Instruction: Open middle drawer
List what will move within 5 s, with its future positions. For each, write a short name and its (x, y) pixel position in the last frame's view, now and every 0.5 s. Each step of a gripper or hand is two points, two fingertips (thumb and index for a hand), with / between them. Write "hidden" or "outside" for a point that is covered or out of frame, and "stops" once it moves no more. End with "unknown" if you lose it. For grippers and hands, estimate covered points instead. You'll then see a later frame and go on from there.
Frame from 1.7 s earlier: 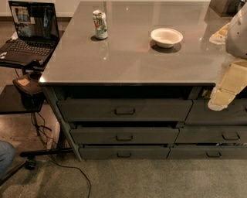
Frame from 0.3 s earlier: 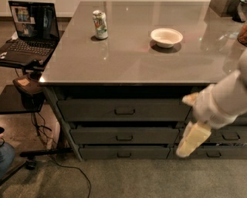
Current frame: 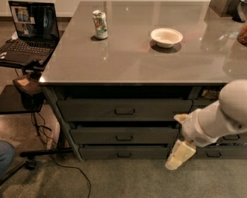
robot gripper: (174, 117)/(169, 167) (174, 114)/(167, 164) (170, 117)/(161, 167) (165, 122)/(156, 172) (166, 125)/(156, 172) (166, 127)/(155, 172) (165, 129)/(152, 171) (165, 132)/(150, 171) (165, 132)/(149, 170) (163, 130)/(146, 166) (157, 127)/(140, 161)

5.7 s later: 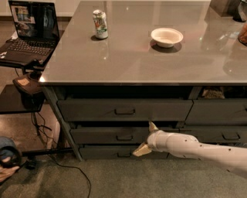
gray drawer with metal handle: (124, 135) (124, 135) (124, 135) (124, 135) (124, 135) (124, 135) (124, 136) (124, 137) (124, 138) (125, 139) (124, 140)
robot gripper: (150, 122)/(134, 154) (150, 122)/(134, 151) (150, 121)/(134, 147) (145, 122)/(130, 149) (144, 123)/(129, 147) (143, 124)/(129, 144) (140, 125)/(130, 144) (136, 128)/(130, 146) (135, 131)/(130, 149) (135, 133)/(130, 150) (135, 136)/(130, 153)
human hand: (9, 158)/(19, 167) (7, 161)/(19, 169) (5, 165)/(20, 170) outside outside outside outside outside outside outside outside

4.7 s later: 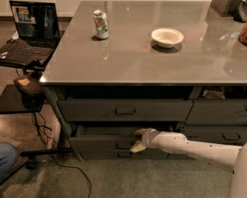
gray drawer with metal handle: (125, 139) (124, 141) (124, 142) (124, 143) (124, 144) (124, 144) (124, 145) (125, 146) (124, 147) stops
robot gripper: (135, 133)/(130, 150) (135, 137)/(131, 153) (138, 140)/(134, 152) (139, 142)/(135, 154) (141, 144)/(137, 156) (141, 145)/(137, 157) (141, 146)/(137, 158) (142, 149)/(138, 161) (142, 150)/(138, 163) (142, 152)/(138, 165) (142, 154)/(139, 167)

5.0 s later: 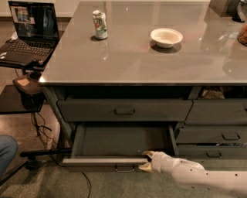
gray drawer with metal handle: (124, 149) (125, 150) (125, 151) (125, 152) (125, 153) (125, 154) (124, 155) (125, 156) (125, 157) (125, 159) (125, 160)
robot gripper: (142, 154)/(139, 167) (143, 156)/(140, 170) (144, 159)/(141, 172) (144, 161)/(141, 175) (144, 162)/(141, 177) (145, 164)/(142, 178) (145, 166)/(142, 181) (146, 168)/(143, 183) (147, 171)/(143, 186) (147, 174)/(143, 189) (148, 175)/(144, 191)

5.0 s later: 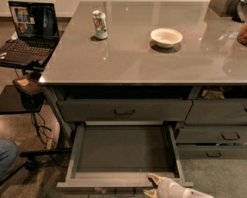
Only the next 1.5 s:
robot gripper: (148, 175)/(144, 191) (148, 175)/(144, 191) (148, 174)/(144, 191) (154, 166)/(148, 196)

